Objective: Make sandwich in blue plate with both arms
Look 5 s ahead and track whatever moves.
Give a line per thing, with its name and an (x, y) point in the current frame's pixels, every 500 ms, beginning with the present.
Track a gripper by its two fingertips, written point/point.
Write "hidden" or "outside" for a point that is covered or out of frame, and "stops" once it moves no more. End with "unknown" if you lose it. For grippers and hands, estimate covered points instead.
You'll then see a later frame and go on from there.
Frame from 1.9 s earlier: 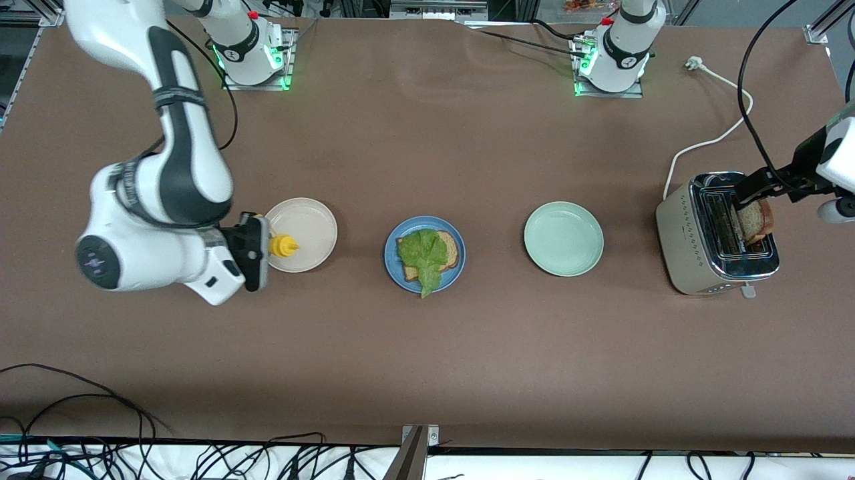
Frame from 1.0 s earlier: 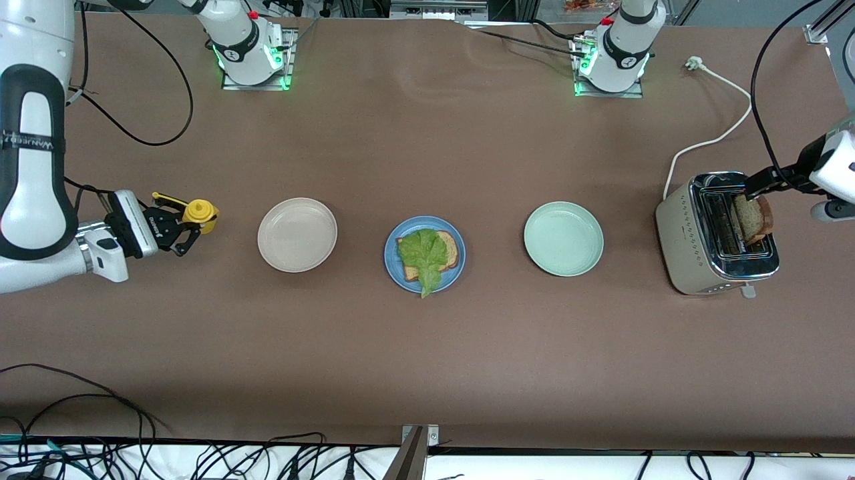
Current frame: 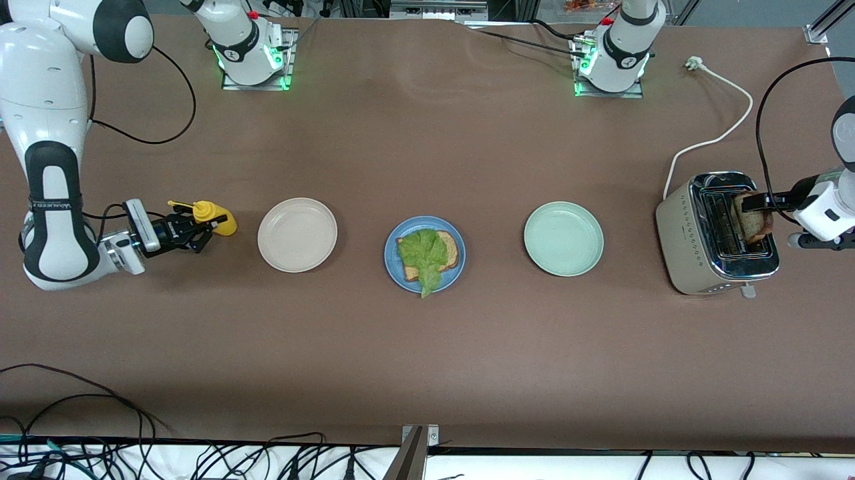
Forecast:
toasted bread slice: (752, 220) (752, 220) (752, 220) (752, 220) (763, 219) (750, 220) (657, 235) (556, 239) (478, 238) (437, 245) (417, 252)
robot's left gripper: (745, 207)/(786, 207) (746, 207)/(775, 208) (749, 207)/(766, 208) (757, 208)/(762, 208) (778, 205)/(782, 205) (776, 197)/(780, 198) (675, 213)/(679, 215) (564, 224)/(566, 225) (492, 221)/(495, 222) (446, 233)/(448, 234) (428, 237)/(431, 238)
robot's right gripper: (226, 216)/(224, 213) (231, 217)/(229, 214) (236, 221)/(233, 213) (221, 240)/(208, 212) (177, 249)/(163, 218) (136, 257)/(123, 219) (145, 259)/(138, 217) (137, 252)/(149, 210) (124, 207)/(163, 181) (95, 182)/(144, 177) (52, 164)/(103, 161)

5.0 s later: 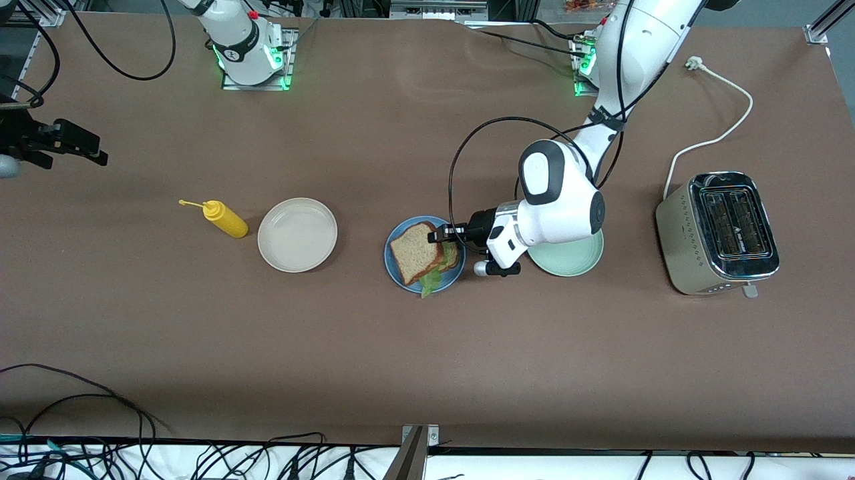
robot's left gripper: (428, 237)/(431, 238) (430, 240)/(434, 240) (442, 253)/(460, 254) (452, 258)/(471, 259) (484, 273)/(507, 272) (548, 268)/(577, 273) (622, 239)/(663, 247) (664, 213)/(712, 218) (698, 187)/(753, 190) (727, 158)/(788, 160) (734, 151)/(796, 151)

